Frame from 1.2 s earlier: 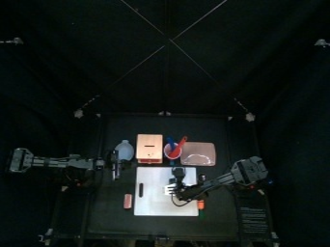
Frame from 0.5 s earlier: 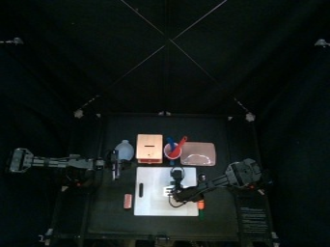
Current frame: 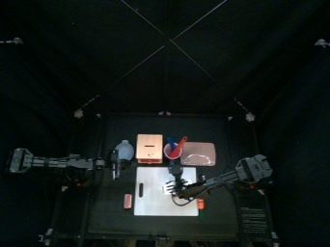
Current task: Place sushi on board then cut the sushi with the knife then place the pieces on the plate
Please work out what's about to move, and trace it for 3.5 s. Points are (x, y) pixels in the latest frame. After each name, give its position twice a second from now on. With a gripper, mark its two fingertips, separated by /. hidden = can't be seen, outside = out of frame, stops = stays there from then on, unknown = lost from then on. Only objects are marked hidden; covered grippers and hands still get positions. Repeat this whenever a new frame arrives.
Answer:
left gripper: (126, 168)/(126, 160) (126, 168)/(126, 160) (129, 165)/(129, 158) (135, 162)/(134, 158) stops
right gripper: (168, 188)/(180, 186) (177, 163)/(187, 167) (187, 139)/(195, 143) (183, 133)/(190, 136) (180, 138)/(187, 140) (179, 140)/(185, 142) (179, 142)/(183, 143) (178, 143)/(182, 144)

